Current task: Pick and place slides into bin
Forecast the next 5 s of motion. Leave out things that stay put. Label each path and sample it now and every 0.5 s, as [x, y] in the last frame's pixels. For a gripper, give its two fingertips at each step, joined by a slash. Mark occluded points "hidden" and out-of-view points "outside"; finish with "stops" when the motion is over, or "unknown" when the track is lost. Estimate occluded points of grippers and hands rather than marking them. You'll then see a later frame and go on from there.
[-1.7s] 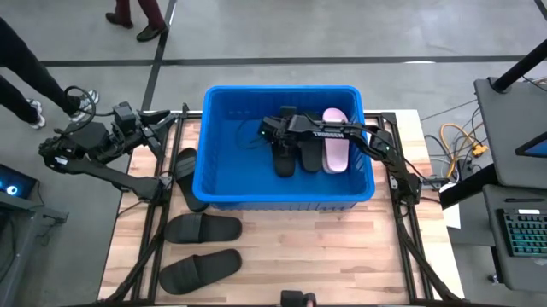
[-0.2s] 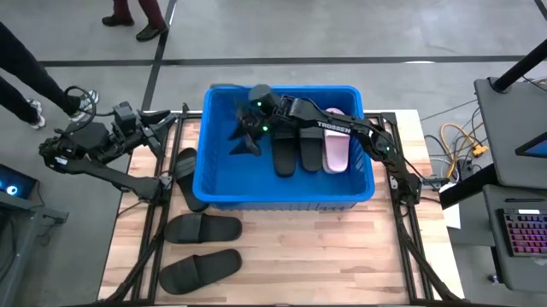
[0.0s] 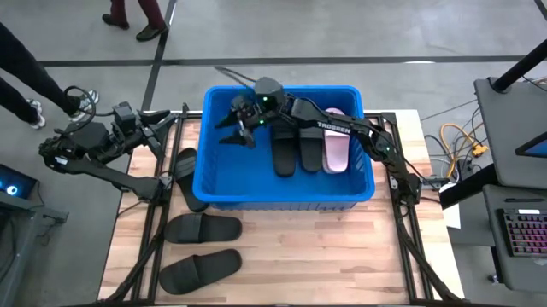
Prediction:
robot's left gripper: [182, 116]/[187, 122] [182, 116]/[187, 122] [182, 116]/[187, 122] [185, 120]/[190, 125] [194, 130]/[198, 136] [189, 127]/[196, 138] [178, 142]/[186, 155] [168, 158]/[175, 170] [174, 170]/[180, 180] [199, 171]/[203, 183] [188, 146]/[194, 157]
robot's right gripper: [221, 142]/[218, 129] [219, 140]/[214, 129] [213, 117]/[214, 108] [275, 103]/[275, 101] [323, 101]/[323, 101] [330, 117]/[330, 117] [331, 115]/[331, 115] stops

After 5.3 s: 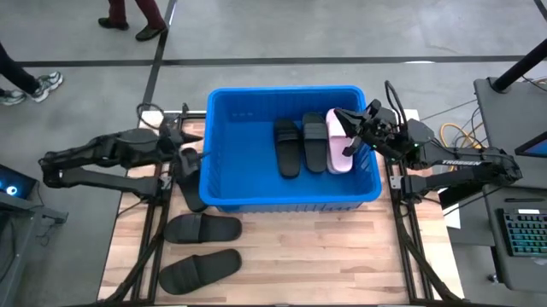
robot's left gripper: [207, 140]/[212, 152] [204, 121]/[211, 133] [180, 139]/[186, 150] [178, 163]/[183, 173] [183, 167]/[187, 177] [184, 166]/[188, 177] [189, 165]/[193, 175] [191, 164]/[195, 174] [190, 160]/[195, 170] [192, 162]/[193, 166] [190, 164]/[190, 164]

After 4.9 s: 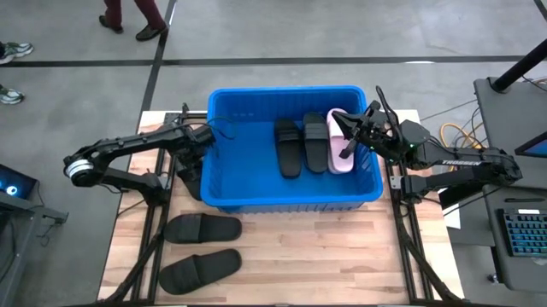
black slide sandal: [193, 171] [187, 166] [181, 160] [173, 153] [169, 142] [175, 128] [192, 116] [217, 114] [245, 127] [264, 131] [272, 130]
robot's left gripper: [191, 164]/[191, 164] [184, 156]/[184, 156] [176, 150]/[176, 150] [172, 142]/[172, 142] [167, 130]/[167, 130] [166, 111]/[166, 111] [186, 97]/[186, 97] [215, 98]/[215, 98] [246, 112]/[246, 112] [265, 120]/[265, 120] [279, 116]/[279, 116]
robot's right gripper: [332, 112]/[332, 112] [332, 112]/[332, 112] [332, 112]/[332, 112] [332, 112]/[332, 112] [332, 112]/[332, 112] [332, 112]/[332, 112] [332, 112]/[332, 112] [333, 112]/[333, 112] [341, 106]/[341, 106] [366, 97]/[366, 97] [368, 100]/[368, 100]

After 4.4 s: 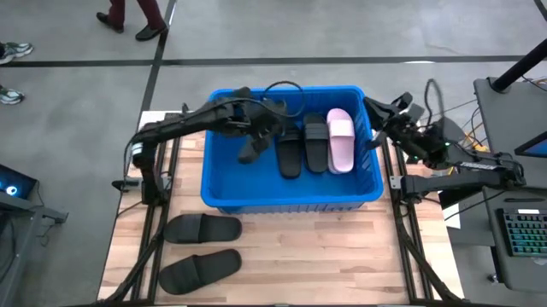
black slide sandal: [262, 131] [270, 130] [278, 130] [285, 129] [289, 135] stops
robot's left gripper: [260, 118]/[260, 118] [279, 117]/[279, 117] [278, 115]/[278, 115] [279, 119]/[279, 119] [279, 125]/[279, 125] [282, 128]/[282, 128] [288, 128]/[289, 128] [286, 132]/[293, 138] [287, 130]/[294, 137] [284, 126]/[290, 134] [284, 124]/[288, 130]
robot's right gripper: [362, 98]/[362, 98] [368, 100]/[368, 100] [378, 93]/[378, 93] [381, 92]/[381, 92] [378, 93]/[378, 93] stops

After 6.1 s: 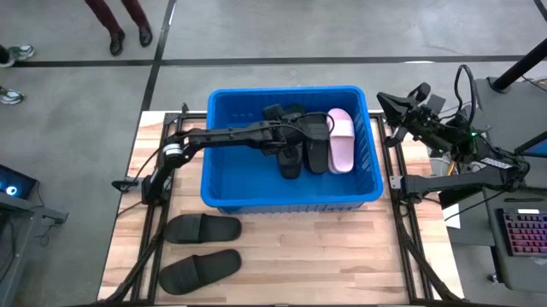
robot's left gripper: [287, 124]/[287, 124] [283, 123]/[283, 123] [282, 123]/[282, 123] [282, 123]/[282, 123] [283, 125]/[283, 125] [285, 127]/[285, 127] [287, 127]/[289, 131] [287, 129]/[295, 140] [288, 125]/[298, 140] [289, 123]/[299, 138] [291, 114]/[303, 130]

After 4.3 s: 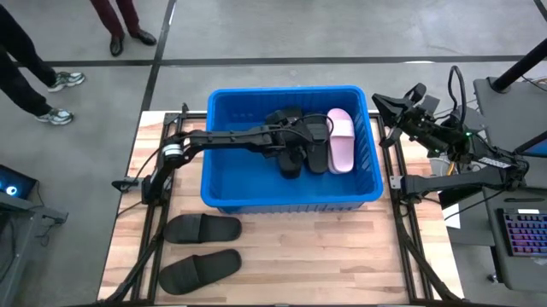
robot's left gripper: [288, 123]/[298, 138] [290, 119]/[301, 134] [300, 115]/[310, 132] [296, 108]/[302, 118] [267, 134]/[268, 141] [225, 173]/[226, 179] [206, 186]/[208, 191] [184, 225]/[185, 230] [168, 240]/[168, 244] [166, 250]/[162, 253] [196, 244]/[182, 253]
robot's right gripper: [372, 96]/[372, 96] [372, 96]/[372, 96] [373, 94]/[373, 94] [374, 94]/[374, 94] [371, 95]/[371, 95] [346, 104]/[346, 104] [340, 102]/[340, 102] stops

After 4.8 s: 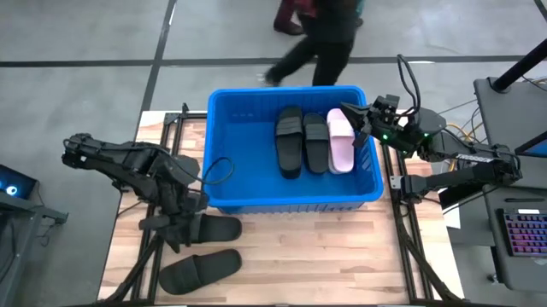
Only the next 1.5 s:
robot's left gripper: [187, 247]/[178, 252] [202, 245]/[188, 257] [208, 228]/[208, 240] [212, 229]/[225, 239]

